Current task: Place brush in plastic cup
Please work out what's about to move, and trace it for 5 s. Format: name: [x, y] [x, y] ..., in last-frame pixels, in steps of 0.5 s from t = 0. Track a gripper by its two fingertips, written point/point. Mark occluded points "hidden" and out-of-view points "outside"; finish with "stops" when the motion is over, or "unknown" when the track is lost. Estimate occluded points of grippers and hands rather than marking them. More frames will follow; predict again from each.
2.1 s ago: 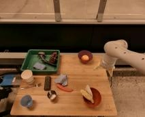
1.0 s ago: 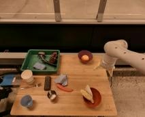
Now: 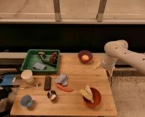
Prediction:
robot's right gripper: [95, 71]/[111, 76] [88, 70]/[103, 73] [72, 67]/[87, 66] [61, 65]/[74, 61] [60, 65]/[74, 61] [56, 65]/[69, 59] [52, 63]/[64, 57] [44, 61]/[56, 55] [42, 62]/[53, 55] [41, 63]/[53, 57] [38, 64]/[48, 58]

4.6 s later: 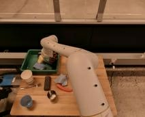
dark red grape bunch: [53, 58] [52, 57] [50, 57] [48, 57] [49, 57] [49, 56] stops
robot's right gripper: [40, 63]/[51, 57] [37, 64]/[48, 58] [37, 62]/[47, 55] [37, 60]/[47, 53] [35, 62]/[46, 55] [34, 63]/[44, 57] [34, 65]/[44, 59] [36, 65]/[46, 60] [41, 65]/[49, 61] [44, 64]/[47, 62] [45, 63]/[46, 63]

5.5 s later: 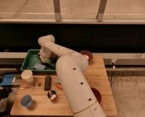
robot's right gripper: [45, 61]/[46, 61] [45, 59]/[46, 59] [44, 61]/[47, 59] [40, 63]/[49, 57] [39, 63]/[49, 57] [39, 64]/[49, 58] [38, 66]/[48, 60] [39, 66]/[46, 63] [42, 65]/[43, 64] [43, 65]/[43, 64] [43, 63]/[44, 63]

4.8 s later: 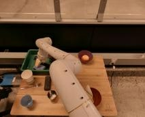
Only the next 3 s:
black-handled brush: [44, 63] [44, 60] [45, 59] [46, 55] [47, 52] [53, 55] [56, 57]
dark red grape bunch: [50, 58] [50, 57] [50, 56] [51, 56] [53, 56] [54, 56] [54, 56]
robot's right gripper: [43, 64]/[43, 64] [43, 61]/[44, 61] [43, 60]/[44, 60] [45, 57]/[45, 57] [46, 53]/[47, 53] [51, 56]/[52, 55] [54, 60]/[54, 60]

